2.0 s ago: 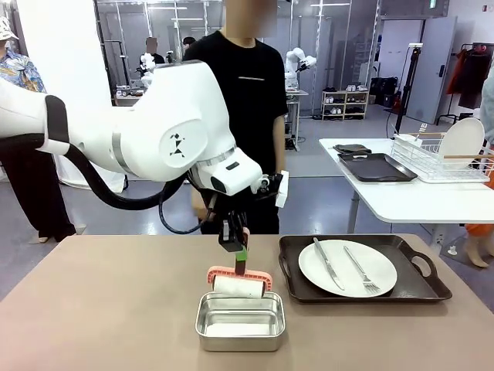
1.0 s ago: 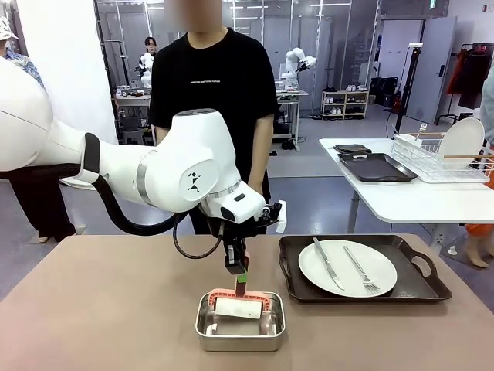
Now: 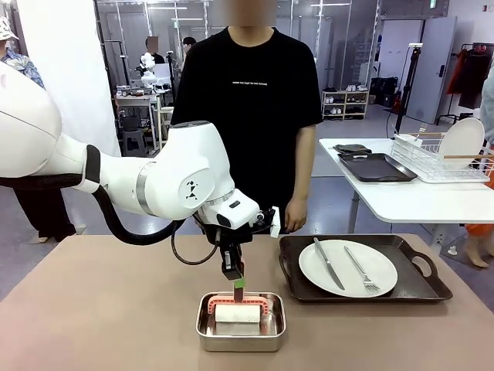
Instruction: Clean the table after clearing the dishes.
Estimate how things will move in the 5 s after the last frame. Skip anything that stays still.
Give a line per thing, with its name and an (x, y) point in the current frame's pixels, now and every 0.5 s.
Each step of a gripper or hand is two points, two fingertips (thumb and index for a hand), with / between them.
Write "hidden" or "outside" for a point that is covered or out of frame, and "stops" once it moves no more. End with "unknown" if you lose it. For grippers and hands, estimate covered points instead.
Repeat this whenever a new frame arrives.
hand on the left: (204, 220)/(201, 229) (201, 227)/(198, 233) (197, 227)/(194, 233) (196, 227)/(193, 233) (199, 227)/(195, 233) (199, 227)/(196, 234) stops
hand on the right: (286, 225)/(289, 232) (280, 227)/(283, 233) (275, 224)/(278, 231) (273, 224)/(276, 231) (273, 225)/(275, 232) (274, 226)/(276, 232) (275, 227)/(277, 233) stops
robot's left gripper: (241, 286)/(242, 279) (240, 286)/(240, 280) (240, 285)/(240, 279) (240, 286)/(240, 277) (241, 281)/(242, 262) (238, 270)/(240, 244) (239, 271)/(240, 245) (237, 258)/(237, 236) (167, 205)/(163, 205) (51, 180)/(51, 200) outside

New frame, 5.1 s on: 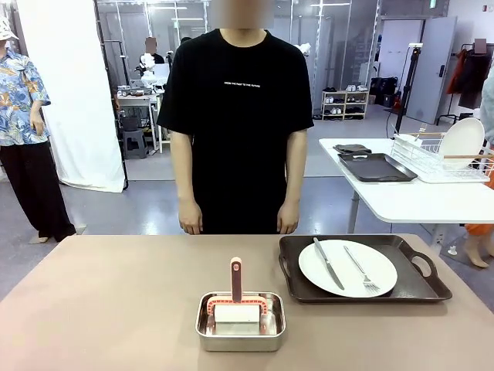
dark serving tray: (361, 268) (361, 268) (361, 268) (353, 263) (333, 247) (334, 224) (359, 182) (370, 162) (372, 165) stops
white plate: (347, 268) (347, 268) (347, 268) (341, 263) (329, 246) (333, 221) (356, 181) (367, 160) (372, 163) hidden hidden
silver knife: (329, 264) (329, 264) (329, 264) (323, 260) (314, 246) (322, 224) (350, 184) (365, 162) hidden hidden hidden
silver fork: (361, 270) (361, 270) (361, 270) (355, 263) (339, 243) (340, 219) (360, 179) (369, 159) hidden hidden hidden
hand on the left: (202, 230)/(198, 234) (223, 228)/(219, 235) (252, 226)/(249, 234) (270, 230)/(262, 243) (268, 237)/(266, 249) (281, 224)/(283, 233) (331, 190)/(326, 196) (361, 171)/(353, 176) (371, 172)/(362, 178) (351, 177)/(344, 184) (336, 180)/(331, 188)
hand on the right: (278, 229)/(281, 234) (329, 227)/(338, 230) (377, 237)/(389, 236) (380, 235)/(393, 234) (341, 215)/(352, 213) (324, 194)/(333, 191) (330, 165)/(337, 163) (332, 148)/(338, 147) (339, 149)/(345, 148) (336, 149)/(343, 149) (334, 148)/(341, 147)
robot's right gripper: outside outside outside outside outside outside outside (459, 188)/(460, 162) (381, 238)/(384, 252) (341, 234)/(345, 265) (339, 234)/(344, 265)

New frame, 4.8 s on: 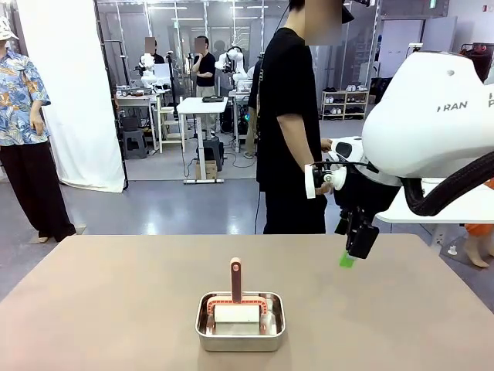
pink lint roller: (237, 298) (237, 298) (237, 298) (237, 298) (237, 298) (237, 298) (237, 298) (237, 298) (237, 298) (237, 298) (241, 284)
hand on the left: (333, 185)/(327, 193) (341, 172)/(337, 180) (345, 165)/(343, 172) outside outside outside outside outside outside outside outside
hand on the right: (332, 149)/(339, 147) (336, 146)/(343, 147) (339, 145)/(346, 147) outside outside outside outside outside outside (360, 112)/(365, 117) (365, 112)/(370, 117)
robot's right gripper: (341, 235)/(345, 265) (340, 234)/(344, 264) (286, 247)/(289, 275) (255, 240)/(255, 270) (241, 251)/(239, 281) (237, 263)/(236, 294) (238, 271)/(237, 292) (237, 276)/(237, 285) stops

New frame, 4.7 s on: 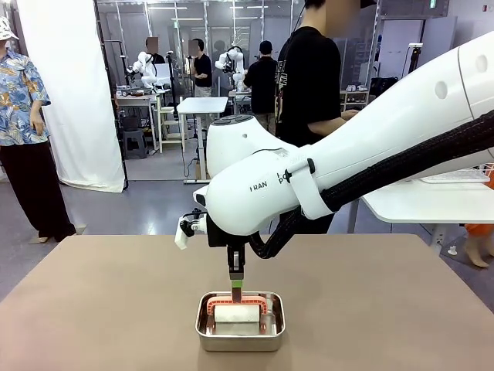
pink lint roller: (237, 298) (244, 274) (251, 251) (292, 230) (355, 248) (354, 254) (334, 260) (312, 268) (303, 271) (305, 273) (313, 279)
silver knife: hidden hidden hidden (377, 166) (377, 166) (377, 166) (377, 166) hidden hidden (363, 133) (370, 131)
silver fork: hidden hidden hidden (398, 118) hidden hidden hidden hidden hidden hidden (418, 137)
dark gray cloth: hidden hidden hidden (377, 144) (367, 141) (370, 141) (368, 141) (364, 138) (369, 128) (376, 122) (383, 121)
hand on the left: outside outside outside (385, 138)/(383, 152) (377, 141)/(374, 153) (383, 139)/(377, 151) (380, 142)/(377, 154) (374, 141)/(373, 153) (376, 126)/(379, 136) (382, 117)/(385, 128) (391, 117)/(388, 129)
hand on the right: (360, 112)/(365, 117) (369, 113)/(374, 118) (379, 113)/(383, 118) (400, 117)/(406, 119) (401, 125)/(409, 129) (392, 130)/(400, 133) (366, 150)/(372, 155) (360, 143)/(366, 150) (358, 121)/(364, 128) stops
robot's right gripper: (237, 279)/(237, 286) (238, 276)/(237, 282) (241, 238)/(239, 244) (302, 207)/(296, 209) (372, 234)/(364, 233) (372, 235)/(364, 233) (354, 242)/(347, 239) (326, 254)/(320, 250) (323, 259)/(318, 254) (321, 265)/(315, 261) (333, 267)/(327, 262)

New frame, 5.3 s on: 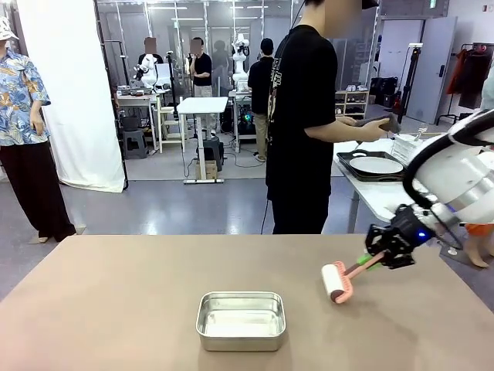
pink lint roller: (346, 280) (385, 279) (389, 278) (394, 277) (398, 276) (409, 275) (446, 273) (465, 269) (472, 223) (486, 206) (485, 208)
silver knife: (369, 132) (374, 121) (381, 120) (389, 120) (396, 119) (400, 121) (396, 130) stops
dark gray cloth: (379, 124) (363, 127) (363, 131) (364, 135) (365, 139) (365, 142) (366, 141) (365, 137) (363, 138) (367, 141) (373, 140)
hand on the left: (389, 120)/(387, 132) (369, 119)/(374, 128) (371, 125)/(373, 135) (373, 130)/(373, 141) (376, 136)/(373, 147) (378, 140)/(374, 152) (381, 139)/(376, 151) (382, 138)/(373, 146) (377, 138)/(370, 148) (372, 134)/(377, 147) (376, 132)/(384, 144)
hand on the right: (357, 121)/(363, 128) (355, 117)/(360, 123) (367, 120)/(372, 123) (379, 122)/(383, 123) (391, 125)/(395, 123) (400, 128)/(403, 124) (387, 132)/(392, 130) (350, 140)/(357, 145) (354, 127)/(359, 131) (348, 155)/(353, 163) (351, 150)/(356, 158)
robot's right gripper: (361, 268)/(356, 263) (404, 263)/(397, 259) (418, 258)/(411, 256) (418, 258)/(411, 256) (418, 258)/(411, 256) (422, 254)/(414, 252) (454, 246)/(446, 247) (474, 244)/(465, 245) (482, 204)/(472, 204) outside/(490, 182) outside/(488, 185)

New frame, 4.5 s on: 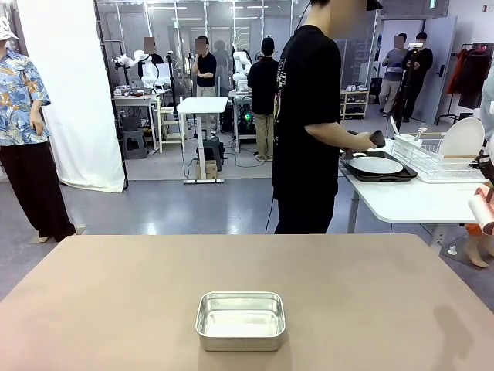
pink lint roller: (486, 206) (485, 208) (484, 209) (482, 209) (442, 188) (339, 191) (284, 226) (268, 253) (261, 266) (254, 276) (247, 289)
white plate: (376, 165) (376, 157) (376, 149) (375, 139) (373, 135) hidden hidden hidden hidden hidden hidden
dark gray cloth: (367, 141) (373, 140) (380, 138) (369, 132) (378, 129) hidden hidden hidden hidden hidden hidden
hand on the left: (372, 134)/(377, 147) (376, 132)/(384, 144) (380, 130)/(391, 140) (368, 124)/(378, 133) (379, 120)/(394, 128) (357, 121)/(367, 128) outside outside outside outside outside
hand on the right: (348, 155)/(353, 163) (351, 150)/(356, 158) (353, 144)/(359, 152) (350, 137)/(356, 144) (346, 133)/(353, 141) outside outside outside outside (423, 118)/(431, 124) outside
robot's right gripper: outside/(490, 182) outside/(488, 185) outside/(488, 185) outside/(488, 185) (453, 165)/(444, 167) (349, 159)/(343, 163) (285, 204)/(281, 210) (267, 235)/(265, 242) (269, 231)/(267, 238) (259, 247)/(258, 254) (240, 269)/(239, 276)

